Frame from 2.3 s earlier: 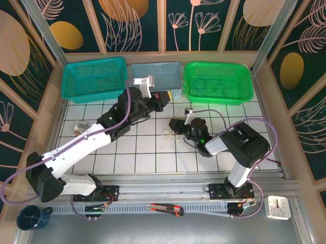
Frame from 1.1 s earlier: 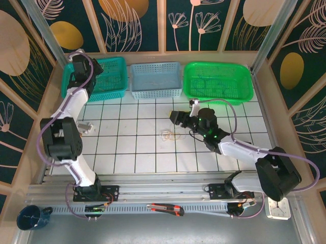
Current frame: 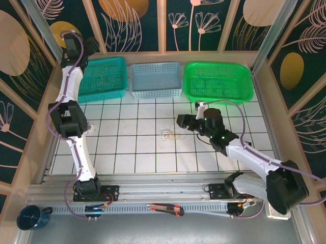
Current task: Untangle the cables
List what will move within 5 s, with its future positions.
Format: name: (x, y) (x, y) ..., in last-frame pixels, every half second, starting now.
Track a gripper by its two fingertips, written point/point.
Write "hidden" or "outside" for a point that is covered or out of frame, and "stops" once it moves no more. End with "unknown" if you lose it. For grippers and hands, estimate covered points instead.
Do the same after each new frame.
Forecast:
yellow cable: (171, 136) (171, 136) (171, 136) (171, 136) (171, 136) (170, 135) (168, 130) (175, 124) (173, 121) stops
long white cable: (174, 132) (174, 132) (174, 132) (174, 132) (175, 132) (174, 127) (171, 108) (173, 98) (172, 94) (171, 94) (168, 89)
coiled white cable: (167, 135) (167, 135) (167, 135) (167, 135) (167, 135) (166, 135) (167, 130) (175, 123) (173, 120) (173, 122) (171, 121)
robot's left gripper: (81, 50)/(93, 42) (117, 63)/(130, 58) (140, 107)/(152, 104) (140, 113)/(151, 109) (139, 114)/(151, 110) (139, 113)/(150, 109) (142, 111)/(154, 110) (153, 117)/(165, 121) (162, 119)/(173, 125) (160, 116)/(171, 121) (167, 109)/(178, 114)
robot's right gripper: (178, 116)/(186, 117) (182, 117)/(190, 118) (180, 114)/(187, 115) (176, 114)/(182, 115) (174, 114)/(178, 115) (175, 116)/(175, 116) (176, 88)/(176, 88) (175, 74)/(175, 74) (171, 73)/(171, 73) (169, 73)/(169, 73) (161, 75)/(161, 75)

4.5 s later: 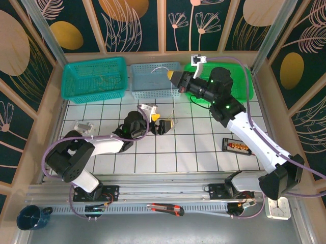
yellow cable: (172, 123) (171, 122) (170, 122) (171, 125) (181, 119) (170, 134) (168, 126) (167, 126) (169, 126) (171, 128) (172, 131)
long white cable: (171, 94) (168, 89) (165, 85) (174, 75) (184, 65) (176, 87) (175, 99) (188, 105) (194, 119) (194, 133) (192, 140)
coiled white cable: (173, 122) (171, 121) (169, 120) (171, 123) (181, 119) (170, 133) (168, 125) (167, 125) (169, 126) (171, 127) (173, 131)
robot's left gripper: (160, 116)/(171, 121) (167, 109)/(178, 114) (169, 113)/(176, 116) (165, 125)/(170, 127) (164, 127)/(169, 129) (161, 124)/(168, 126) (158, 128)/(166, 125) (155, 129)/(163, 125) (156, 129)/(164, 125) (159, 130)/(166, 125) (162, 130)/(168, 126)
robot's right gripper: (169, 73)/(169, 73) (161, 75)/(161, 75) (161, 65)/(161, 65) (177, 35)/(177, 35) (185, 20)/(185, 20) (176, 52)/(176, 52) (178, 73)/(178, 73) (197, 84)/(197, 84) (211, 94)/(211, 94) (212, 110)/(212, 110) (212, 112)/(212, 112)

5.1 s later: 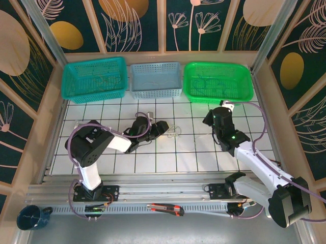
yellow cable: (173, 131) (174, 132) (173, 136) (171, 137) (171, 133) (171, 129) (173, 126) (176, 124) (176, 122) stops
long white cable: (192, 141) (188, 141) (185, 141) (184, 141) (180, 139) (176, 136) (176, 133) (175, 130) stops
coiled white cable: (173, 131) (174, 131) (173, 132) (173, 132) (172, 130) (172, 127) (174, 125) (176, 122) (175, 119) stops
robot's left gripper: (163, 130)/(169, 126) (162, 132)/(169, 129) (163, 139)/(170, 138) (167, 138)/(167, 138) (167, 127)/(167, 127) (167, 124)/(167, 124) (170, 119)/(170, 119) (171, 118)/(171, 118) (170, 115)/(170, 115) (167, 118)/(167, 118) (163, 118)/(163, 118)
robot's right gripper: (212, 112)/(212, 112) (194, 114)/(202, 116) (182, 121)/(189, 122) (179, 127)/(186, 128) (178, 129)/(185, 130) (174, 124)/(180, 124) (172, 125)/(178, 123) (172, 128)/(178, 125) (182, 122)/(187, 121) (181, 119)/(184, 116) (180, 113)/(183, 110)

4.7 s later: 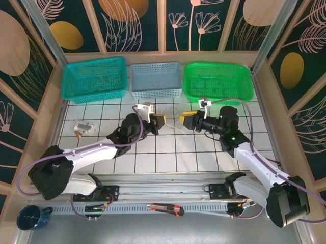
yellow cable: (174, 120) (172, 123) (171, 126) (161, 142) (161, 143) (161, 143) (161, 142) (160, 138) (160, 135) (164, 127) (158, 132)
long white cable: (175, 127) (174, 129) (174, 131) (173, 132) (172, 131) (169, 133) (166, 134) (163, 127) (161, 120) (160, 104) (155, 94)
coiled white cable: (174, 116) (173, 121) (172, 126) (167, 136) (168, 137) (167, 137) (166, 137) (166, 133) (166, 130) (166, 125) (158, 131)
robot's left gripper: (164, 116)/(165, 116) (164, 117)/(164, 117) (166, 118)/(166, 118) (166, 118)/(166, 118) (165, 115)/(165, 115) (154, 115)/(169, 118) (145, 128)/(159, 129) (146, 128)/(160, 129) (146, 125)/(160, 126) (140, 119)/(155, 122) (154, 104)/(167, 109)
robot's right gripper: (180, 117)/(183, 115) (177, 113)/(181, 111) (169, 119)/(172, 116) (168, 121)/(171, 118) (172, 120)/(177, 118) (167, 133)/(171, 131) (165, 138)/(171, 134) (170, 144)/(177, 140) (164, 130)/(164, 130) (159, 92)/(160, 92) (155, 85)/(155, 85)

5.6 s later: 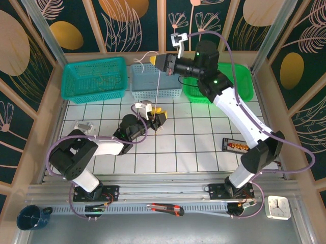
yellow cable: (157, 128) (165, 93) (174, 101) (174, 101) (174, 101) (174, 101) hidden hidden (129, 80) (106, 83) (106, 83)
long white cable: (155, 82) (167, 44) (167, 60) (170, 67) (177, 63) (189, 64) (195, 66) (197, 68) (189, 69) (187, 67) (182, 67)
coiled white cable: (158, 126) (165, 89) (170, 115) (169, 119) (172, 110) (183, 105) (190, 106) (194, 111) (181, 106) (185, 108) (180, 106)
robot's left gripper: (161, 110)/(166, 112) (158, 126)/(164, 128) (154, 117)/(163, 120) (153, 114)/(162, 118) (156, 109)/(168, 111) (163, 104)/(175, 106) (168, 102)/(174, 103) (168, 99)/(168, 99) (126, 71)/(126, 71) (95, 78)/(101, 76) (103, 78)/(115, 74)
robot's right gripper: (151, 58)/(151, 58) (171, 15)/(171, 15) (166, 35)/(166, 35) (169, 40)/(169, 40) (182, 34)/(182, 34) (196, 39)/(197, 39) (200, 44)/(201, 44) (201, 44)/(201, 44) (193, 46)/(194, 46) (190, 45)/(190, 45) (187, 42)/(187, 42)

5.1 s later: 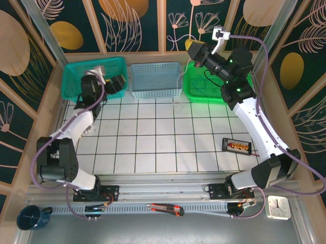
long white cable: (182, 67) (178, 68) (172, 68) (170, 69) (168, 71) (168, 74) (168, 73) (168, 73) (166, 76) (166, 76) (197, 77)
coiled white cable: (179, 106) (177, 107) (170, 107) (170, 108) (169, 109) (169, 109) (171, 110) (172, 111) (173, 112) (177, 115) (165, 117)
robot's left gripper: (110, 81)/(121, 77) (155, 103)/(160, 101) (159, 109)/(161, 106) (162, 111)/(164, 108) (166, 114)/(167, 111) (167, 111)/(168, 109) (168, 111)/(170, 108) (169, 112)/(170, 108) (170, 112)/(171, 109) (173, 111)/(173, 111) (158, 117)/(158, 117)
robot's right gripper: (187, 42)/(187, 42) (181, 43)/(181, 43) (174, 45)/(174, 45) (173, 45)/(173, 45) (169, 47)/(169, 47) (168, 49)/(168, 49) (170, 50)/(170, 50) (170, 50)/(170, 50) (166, 55)/(166, 55) (163, 56)/(163, 56) (210, 52)/(210, 52)

